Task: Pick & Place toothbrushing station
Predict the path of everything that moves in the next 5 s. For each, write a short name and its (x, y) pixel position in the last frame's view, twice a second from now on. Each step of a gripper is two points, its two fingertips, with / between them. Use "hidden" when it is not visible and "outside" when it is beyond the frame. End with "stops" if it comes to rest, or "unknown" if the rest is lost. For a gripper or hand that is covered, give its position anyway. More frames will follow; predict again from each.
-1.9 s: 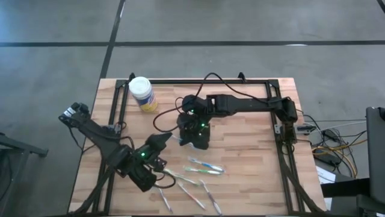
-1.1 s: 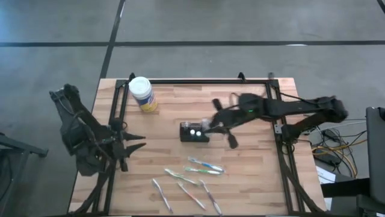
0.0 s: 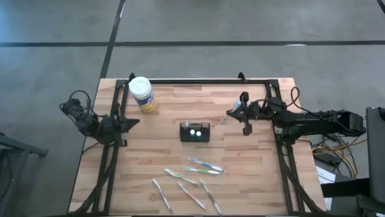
light blue toothbrush: (231, 112) (233, 108) (232, 112) (222, 115) (209, 118) (206, 122) (204, 125) stops
robot's left gripper: (141, 122)/(141, 122) (151, 121)/(151, 121) stops
robot's right gripper: (226, 112)/(226, 112) (228, 111)/(228, 111) (234, 114)/(234, 114) (215, 117)/(215, 116) (203, 121)/(203, 120) (201, 122)/(201, 122) (200, 125)/(200, 124) (200, 127)/(200, 123) (203, 128)/(203, 120) (222, 117)/(222, 109) (245, 121)/(245, 120)

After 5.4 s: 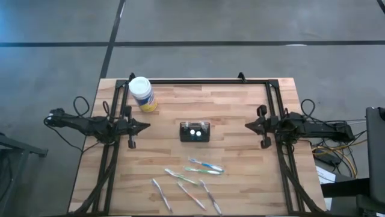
blue and white toothbrush: (206, 165) (206, 165) (206, 165) (206, 165) (206, 165) (206, 165) (206, 165) (207, 161) (210, 155) (210, 150) (201, 148)
robot's left gripper: (152, 126)/(152, 126) (152, 127)/(152, 128) (152, 127)/(152, 128) (152, 127)/(152, 128) (152, 128)/(152, 128) (152, 128)/(152, 128) (152, 128)/(152, 129) (152, 128)/(152, 128) (153, 129)/(153, 130) (165, 131)/(164, 140) (183, 134)/(183, 144)
robot's right gripper: (245, 125)/(245, 125) (243, 129)/(243, 129) (236, 137)/(236, 137) (217, 157)/(217, 156) (209, 167)/(209, 161) (209, 169)/(210, 161) (209, 170)/(210, 164) (210, 162)/(210, 162) (214, 155)/(214, 155) (212, 151)/(212, 151) (203, 148)/(203, 147)

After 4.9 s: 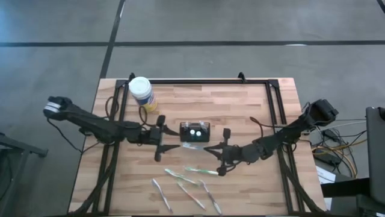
blue and white toothbrush: (202, 149) (199, 144) (195, 139) (189, 134) (182, 129) (180, 125) (182, 125) stops
robot's left gripper: (181, 134)/(180, 144) (190, 134)/(189, 148) (197, 136)/(197, 146) (197, 139)/(197, 140) (190, 130)/(190, 131) (182, 123)/(182, 124) (186, 121)/(186, 121) (190, 123)/(190, 123) (191, 124)/(191, 125) (187, 114)/(190, 125) (182, 111)/(184, 122)
robot's right gripper: (204, 148)/(204, 148) (201, 142)/(201, 142) (200, 141)/(200, 141) (200, 141)/(200, 141) (204, 145)/(205, 141) (223, 139)/(224, 136) (227, 138)/(227, 137) stops

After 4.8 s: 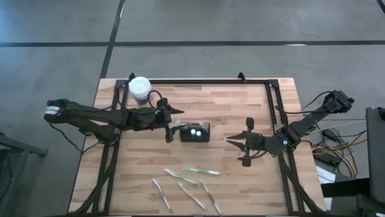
robot's left gripper: (183, 111)/(186, 123) (184, 122)/(184, 123) (186, 125)/(186, 125) (168, 116)/(168, 119) (151, 120)/(151, 120) (153, 126)/(153, 126) (153, 127)/(153, 127) (154, 129)/(154, 129) stops
robot's right gripper: (227, 141)/(227, 139) (227, 141)/(227, 139) (227, 141)/(227, 139) (227, 141)/(227, 139) (238, 133)/(238, 131) (240, 130)/(240, 129) (242, 121)/(242, 121) (242, 123)/(242, 123) (243, 122)/(243, 122) (241, 123)/(241, 123) (226, 142)/(226, 141)

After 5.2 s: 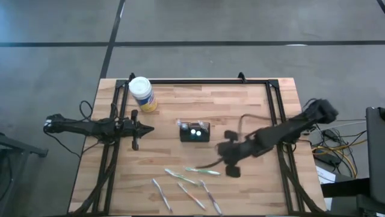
green and white toothbrush: (203, 171) (203, 171) (203, 172) (204, 172) (212, 159) (214, 147) (207, 136) (197, 126) (193, 123) stops
robot's left gripper: (154, 129)/(154, 130) (154, 129)/(154, 130) (154, 130)/(154, 130) (154, 130)/(154, 130) (154, 128)/(154, 129) (156, 127)/(156, 128) (171, 122)/(172, 127) (186, 113)/(188, 127) (190, 111)/(193, 124) (192, 113)/(193, 119) (192, 117)/(193, 118)
robot's right gripper: (218, 159)/(218, 154) (213, 175)/(212, 166) (214, 178)/(213, 169) (214, 174)/(214, 174) (217, 161)/(217, 160) (213, 149)/(213, 148) (202, 135)/(202, 135) (198, 124)/(199, 124) (197, 120)/(198, 120) stops

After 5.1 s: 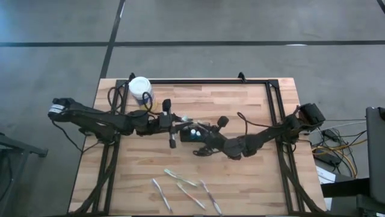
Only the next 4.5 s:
green and white toothbrush: (191, 122) (193, 127) (195, 132) (196, 131) (197, 129) (198, 127) (199, 126) stops
robot's left gripper: (192, 118)/(192, 119) (188, 126)/(188, 127) (200, 138)/(200, 139) (207, 131)/(207, 132) (206, 126)/(206, 127) (207, 128)/(207, 129) (207, 128)/(207, 129) (209, 130)/(209, 131) (211, 129)/(210, 131) (211, 124)/(211, 132)
robot's right gripper: (197, 125)/(198, 123) (211, 136)/(212, 131) (229, 139)/(229, 139) stops

